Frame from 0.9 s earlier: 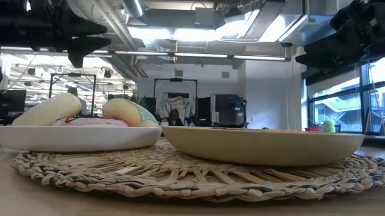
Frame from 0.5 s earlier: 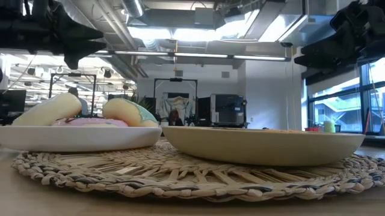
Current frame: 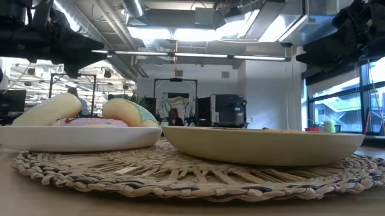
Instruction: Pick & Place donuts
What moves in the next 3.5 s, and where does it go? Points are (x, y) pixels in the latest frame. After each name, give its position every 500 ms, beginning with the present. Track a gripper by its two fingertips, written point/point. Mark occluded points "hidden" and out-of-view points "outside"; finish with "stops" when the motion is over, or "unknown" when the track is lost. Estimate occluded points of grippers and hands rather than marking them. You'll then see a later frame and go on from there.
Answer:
robot's right gripper: (302, 50)/(296, 59) (300, 60)/(295, 68) (299, 59)/(296, 66) (298, 58)/(297, 63) stops

